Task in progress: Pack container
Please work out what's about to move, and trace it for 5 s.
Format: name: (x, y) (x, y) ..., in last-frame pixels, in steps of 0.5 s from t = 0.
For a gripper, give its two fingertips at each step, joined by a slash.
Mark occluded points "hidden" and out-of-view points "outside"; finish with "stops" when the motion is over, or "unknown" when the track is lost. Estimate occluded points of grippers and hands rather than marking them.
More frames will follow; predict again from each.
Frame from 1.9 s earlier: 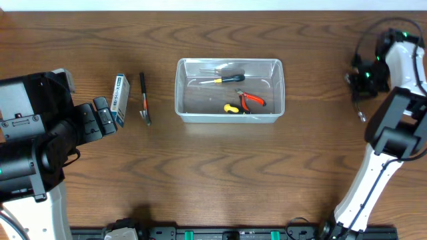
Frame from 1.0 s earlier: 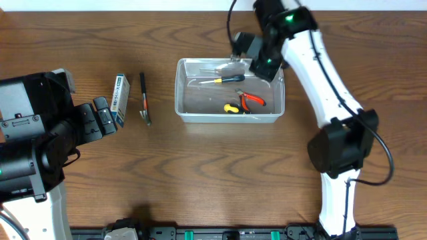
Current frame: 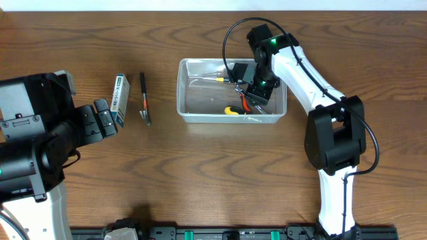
robot's left gripper: (64, 120)/(108, 110) (56, 96)/(104, 92) (84, 79)/(119, 84) (98, 92)/(128, 96) (104, 89)/(132, 93) (110, 101)/(137, 105) (111, 101)/(136, 104) (114, 102)/(131, 104) (117, 102)/(128, 104) (120, 104)/(125, 105) (115, 96)/(118, 96)
robot's right gripper: (252, 104)/(257, 89) (264, 55)/(287, 28) (332, 37)/(371, 20) stops

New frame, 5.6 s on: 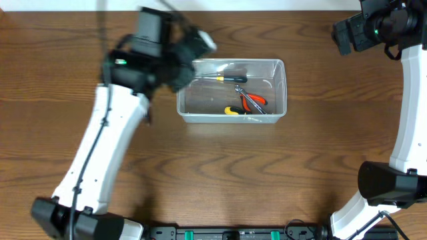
robot's left gripper: (190, 59)/(193, 63) (226, 85)/(226, 88) (224, 94)/(225, 98) (223, 86)/(227, 105) (194, 38)/(209, 64) (97, 63)/(134, 64) (122, 101)/(154, 96) (129, 118)/(159, 114) (131, 117)/(160, 114) (132, 119)/(160, 116) (133, 119)/(157, 117)

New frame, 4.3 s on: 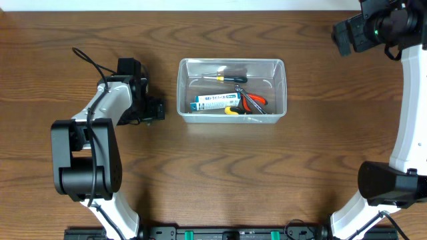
small hammer with black and red handle: (144, 99) (144, 99) (144, 99) (143, 100) (142, 100) (178, 81) (227, 70) (245, 83) (244, 89) (243, 93) (242, 93)
robot's left gripper: (132, 119)/(160, 116) (132, 119)/(160, 116) (138, 119)/(152, 117) (145, 118)/(147, 118) (145, 123)/(147, 123) (148, 79)/(150, 80) (222, 79)/(222, 81) (217, 89)/(218, 93) (215, 82)/(219, 100) (173, 46)/(199, 68) (100, 58)/(138, 64)
robot's right gripper: (333, 37)/(372, 20) (333, 37)/(372, 20) (333, 37)/(372, 21) (333, 37)/(372, 20) (333, 36)/(372, 20) (333, 36)/(372, 20) (333, 36)/(372, 20) (333, 37)/(372, 20) (333, 37)/(372, 20) (329, 12)/outside (339, 17)/(383, 9)

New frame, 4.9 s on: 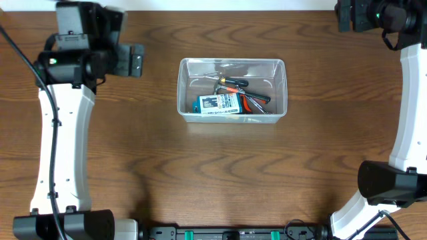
robot's left gripper: (103, 49)/(140, 57) (111, 70)/(152, 81) (110, 131)/(150, 139) (109, 144)/(148, 152) (109, 147)/(148, 155) (109, 147)/(148, 155) (109, 147)/(148, 155) (109, 147)/(148, 155) (109, 147)/(148, 155) (109, 147)/(148, 155) (107, 151)/(147, 155)
robot's right gripper: (337, 9)/outside (355, 39)/(405, 33) (326, 116)/(367, 114) (318, 151)/(355, 149) (317, 154)/(355, 153) (331, 164)/(375, 163) (325, 122)/(368, 122) (314, 133)/(352, 133) (307, 135)/(344, 132) stops

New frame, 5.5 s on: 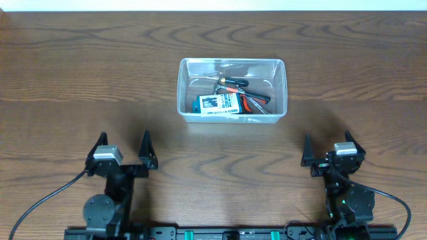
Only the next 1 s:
robot's left gripper: (109, 132)/(146, 131) (121, 135)/(156, 136) (122, 135)/(157, 137)

